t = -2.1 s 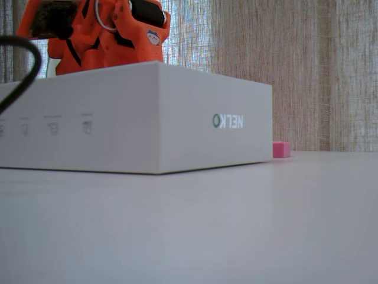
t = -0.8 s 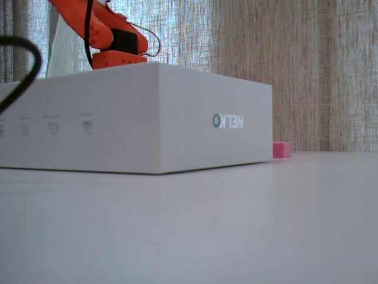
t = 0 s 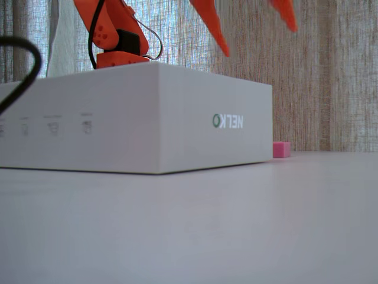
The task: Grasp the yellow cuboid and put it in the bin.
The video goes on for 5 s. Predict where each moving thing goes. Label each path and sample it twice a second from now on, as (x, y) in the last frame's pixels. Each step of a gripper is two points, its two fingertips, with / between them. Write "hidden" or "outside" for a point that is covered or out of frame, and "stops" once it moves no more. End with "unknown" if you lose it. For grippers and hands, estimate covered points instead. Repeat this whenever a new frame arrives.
orange robot gripper: (228, 56)/(295, 31) (202, 98)/(268, 83) (176, 117)/(258, 102) (176, 130)/(249, 118) (176, 144)/(240, 135) (176, 151)/(232, 146) (178, 151)/(221, 148) (180, 151)/(207, 151) (182, 151)/(206, 151) outside outside

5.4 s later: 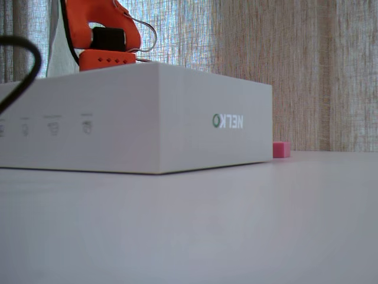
orange robot gripper: outside (151, 101)/(206, 8) (223, 29)/(242, 2) (250, 15)/(251, 0) (227, 69)/(251, 15) (207, 107)/(241, 47) (207, 113)/(225, 84) (206, 117)/(212, 114) stops

